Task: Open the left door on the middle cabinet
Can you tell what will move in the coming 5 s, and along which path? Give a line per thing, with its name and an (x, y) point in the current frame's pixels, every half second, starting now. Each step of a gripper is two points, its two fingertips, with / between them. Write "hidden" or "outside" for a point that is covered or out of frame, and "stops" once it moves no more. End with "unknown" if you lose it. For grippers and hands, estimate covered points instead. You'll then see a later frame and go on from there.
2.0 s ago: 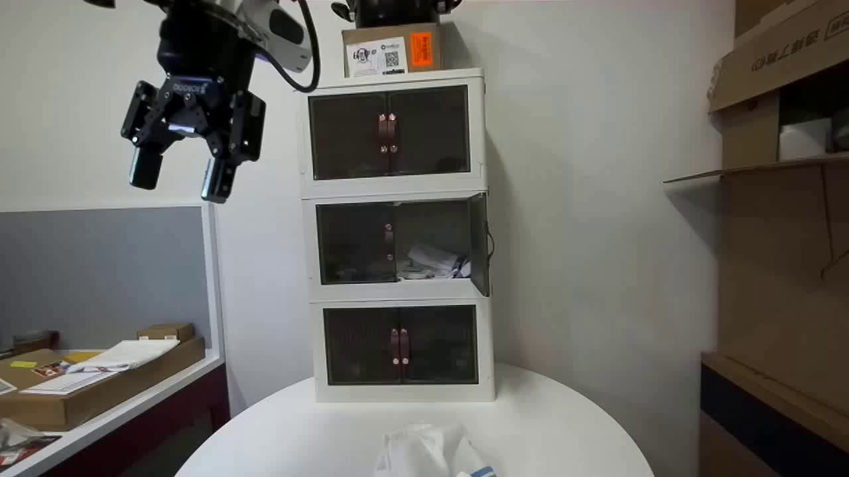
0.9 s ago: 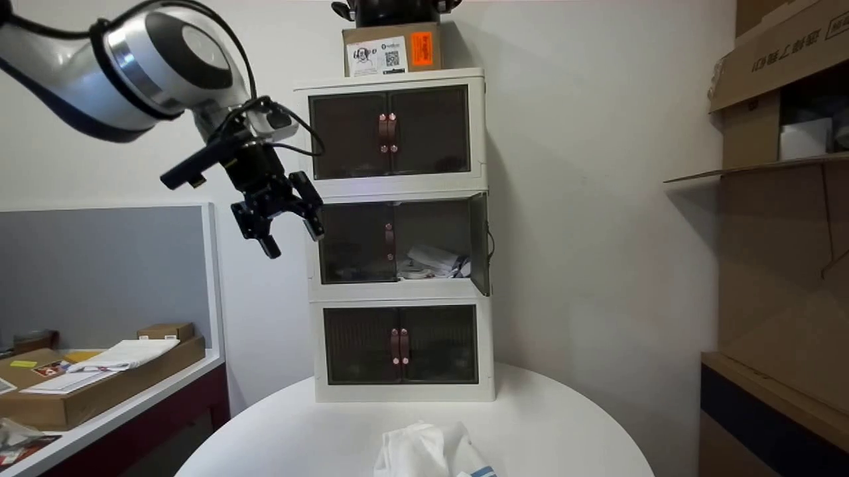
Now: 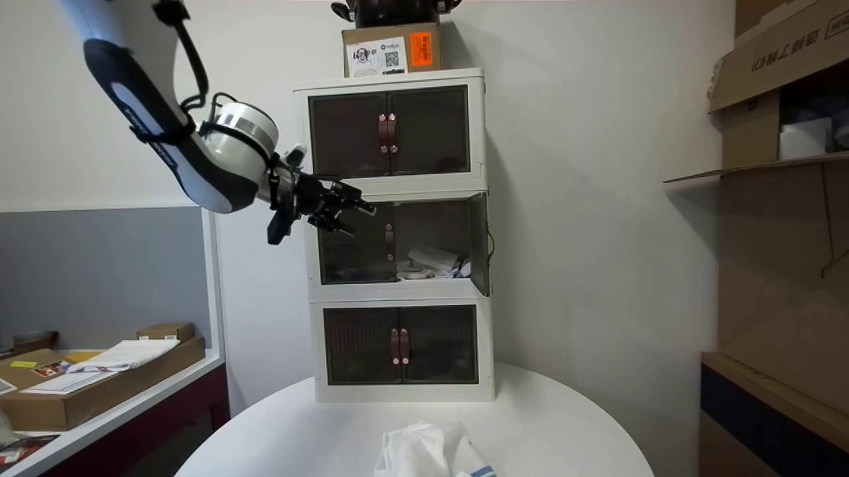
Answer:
gripper: (373, 213)/(355, 231) (379, 257)/(362, 267) (381, 259)/(364, 267) (376, 257)/(359, 267) (385, 239)/(369, 251) (395, 239)/(379, 250) (397, 238)/(381, 248) (401, 237)/(384, 247) (401, 244)/(391, 249) (394, 250)/(393, 250) (381, 275)/(381, 275)

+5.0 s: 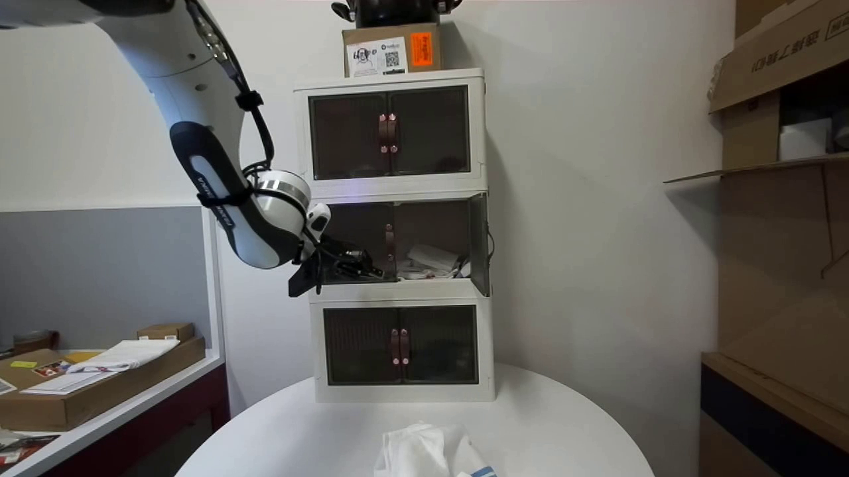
gripper: (381, 275)/(381, 275) (385, 262)/(374, 268) (390, 236)/(371, 247) (399, 226)/(380, 238) (406, 232)/(388, 243) (403, 240)/(393, 245) (393, 244)/(392, 245) (388, 245)/(386, 246) (373, 247)/(367, 250) (346, 256)/(325, 263) (329, 277)/(297, 286)

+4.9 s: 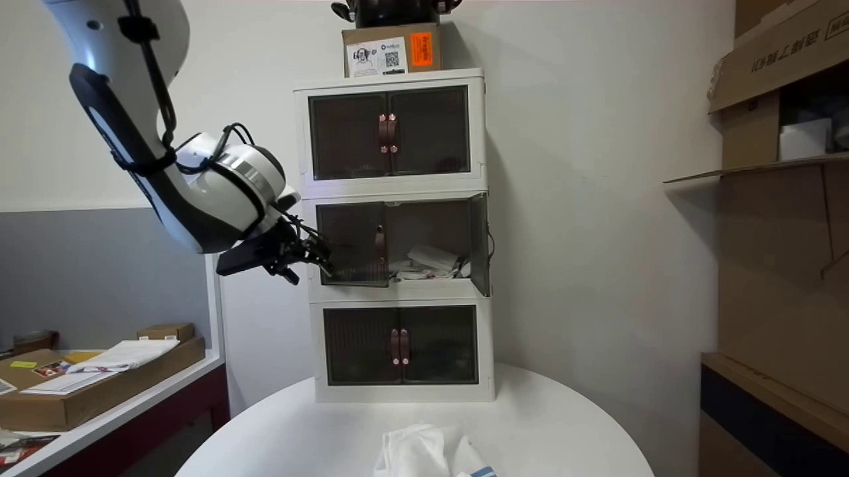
dark translucent cabinet door: (352, 244) (352, 244) (352, 244) (352, 244) (352, 244) (351, 244) (348, 245) (338, 246) (313, 248) (302, 250) (296, 250)
gripper: (330, 273)/(298, 281) (335, 284)/(300, 301) (350, 218)/(317, 239) (389, 136)/(359, 160) (391, 169)/(357, 184) (392, 199)/(359, 213) (380, 214)/(347, 227) (357, 223)/(322, 234) (331, 224)/(295, 232) (310, 225)/(278, 232) (303, 224)/(273, 231)

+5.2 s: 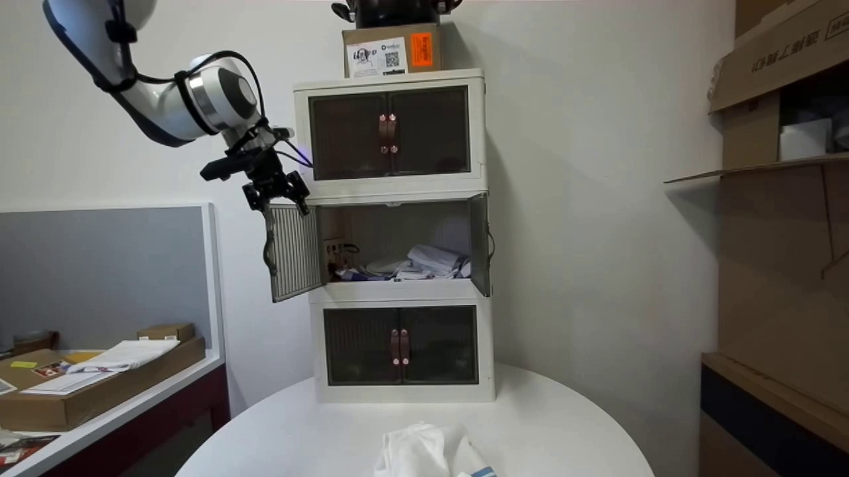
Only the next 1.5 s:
gripper: (306, 217)/(277, 224) (320, 169)/(291, 174) (358, 142)/(327, 147) (383, 210)/(348, 217)

